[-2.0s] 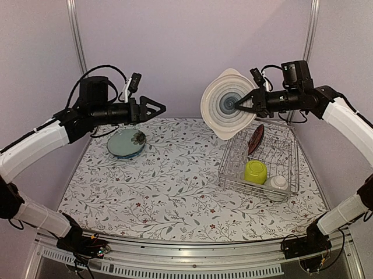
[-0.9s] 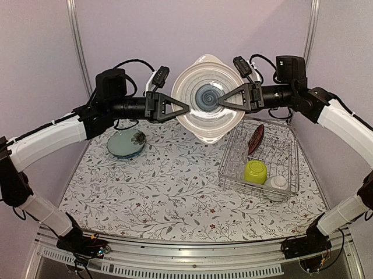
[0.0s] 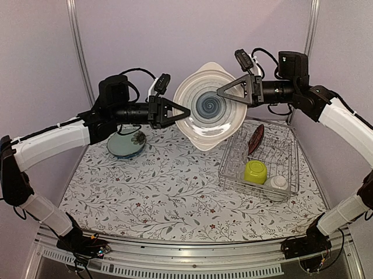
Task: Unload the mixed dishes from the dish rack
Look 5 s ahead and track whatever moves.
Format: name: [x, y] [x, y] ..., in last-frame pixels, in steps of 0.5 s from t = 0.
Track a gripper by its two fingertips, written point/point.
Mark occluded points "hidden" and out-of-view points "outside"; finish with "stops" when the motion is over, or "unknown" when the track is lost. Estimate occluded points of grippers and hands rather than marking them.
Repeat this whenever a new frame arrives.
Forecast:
cream plate with blue spiral: [210, 106] [198, 100] [158, 110] [131, 124] [125, 137] [124, 140] stops
robot's left gripper: [188, 114]/[189, 112] [182, 110]/[183, 107] [138, 121]/[139, 117] [117, 139]/[118, 136] [116, 148]/[117, 144] [116, 148]/[117, 144] [115, 148]/[118, 141] [114, 152]/[117, 143] stops
robot's right gripper: [218, 93]/[218, 98] [220, 92]/[227, 97] [236, 84]/[246, 91] [236, 89]/[246, 97] stops

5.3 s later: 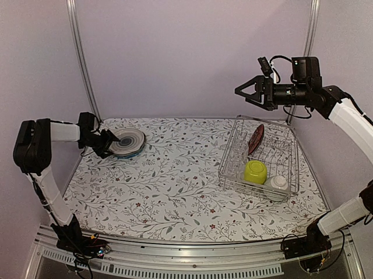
robot's left gripper: [112, 153]/[120, 140] [99, 140]/[112, 125] [92, 131]/[108, 117] [95, 132]/[112, 119] stops
robot's right gripper: [236, 92]/[246, 99] [245, 104]/[263, 111] [267, 117]/[285, 128] [257, 128]/[271, 138] [253, 135]/[264, 143] [255, 135]/[261, 140] [258, 134]/[263, 137] [256, 136]/[260, 138] [258, 137]/[261, 139] [260, 135]/[263, 137] [263, 132]/[266, 133]

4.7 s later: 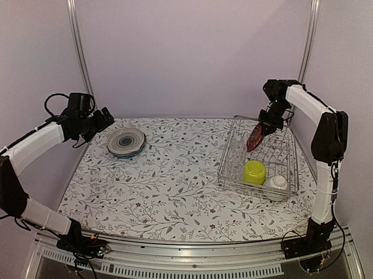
red floral plate: [256, 137] [258, 131] [260, 117] [253, 101] [230, 104] [213, 117] [210, 116] [202, 117] [174, 115] [136, 116] [122, 130]
robot's left gripper: [96, 131]/[113, 119] [96, 131]/[113, 118] [98, 131]/[114, 118] [107, 117]/[121, 106] [147, 112]/[156, 106] [181, 124]/[188, 122] [189, 124]/[190, 124] [188, 126]/[188, 126] [158, 119]/[159, 118] [122, 126]/[123, 126] [112, 139]/[112, 139]
robot's right gripper: [261, 134]/[264, 135] [265, 129]/[267, 130] [268, 117]/[270, 118] [264, 96]/[267, 98] [240, 107]/[242, 108] [224, 118]/[225, 119] [220, 118]/[221, 119] [216, 113]/[223, 119] [223, 110]/[234, 117] [236, 111]/[247, 117] [237, 116]/[249, 121]

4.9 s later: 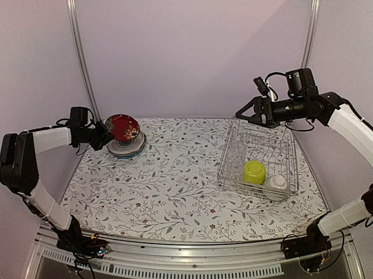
red floral plate: [122, 127] [123, 139] stops
robot's left gripper: [113, 136]/[113, 136] [115, 146]/[115, 146] [117, 147]/[118, 145] [116, 149]/[118, 142] [107, 150]/[116, 133] [105, 137]/[118, 122] [118, 130]/[135, 118] [118, 127]/[135, 115] [118, 124]/[135, 113] stops
robot's right gripper: [237, 115]/[249, 121] [237, 116]/[248, 121] [235, 118]/[247, 123] [235, 117]/[247, 122] [242, 122]/[258, 126] [260, 149]/[280, 146] [274, 169]/[294, 164] [271, 178]/[289, 174] [272, 182]/[288, 179] [274, 182]/[286, 180] [274, 182]/[285, 180]

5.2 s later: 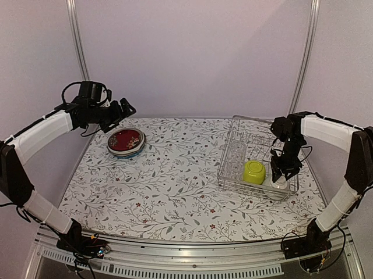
pale green-white bowl: [276, 187] [277, 179] [273, 161] [262, 138] [248, 126] [235, 121] [228, 118] [220, 115] [202, 115] [152, 127] [110, 149]
robot's left gripper: [119, 123]/[135, 111] [120, 121]/[136, 109] [136, 112]/[150, 102] [179, 113]/[185, 106] [207, 116]/[209, 110] [220, 118]/[220, 111] [224, 114]/[224, 113] [223, 111]/[223, 111] [202, 111]/[203, 110] [167, 127]/[168, 127] [116, 146]/[117, 146]
robot's right gripper: [275, 181]/[285, 180] [276, 172]/[287, 171] [274, 155]/[285, 155] [263, 128]/[273, 129] [251, 121]/[261, 123] [240, 114]/[250, 117] [232, 112]/[240, 115] [228, 105]/[241, 110] [234, 106]/[251, 110] [244, 116]/[263, 117] [246, 126]/[265, 125]

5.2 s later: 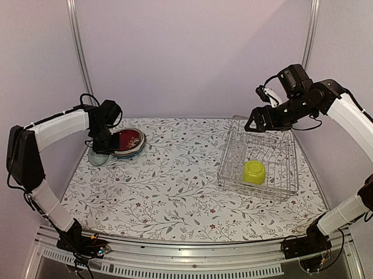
pale green-white bowl: [99, 155] [97, 162] [98, 166] stops
robot's left gripper: [111, 153]/[112, 153] [108, 162]/[109, 161] [109, 168]/[110, 168] [106, 169]/[113, 169] [99, 163]/[119, 162] [96, 143]/[118, 139] [99, 139]/[120, 136] stops
robot's right gripper: [246, 129]/[265, 128] [247, 135]/[267, 133] [249, 137]/[269, 135] [249, 137]/[269, 135] [250, 143]/[270, 144] [258, 155]/[276, 164] [256, 158]/[271, 171] [256, 163]/[269, 179] [255, 162]/[267, 178] stops

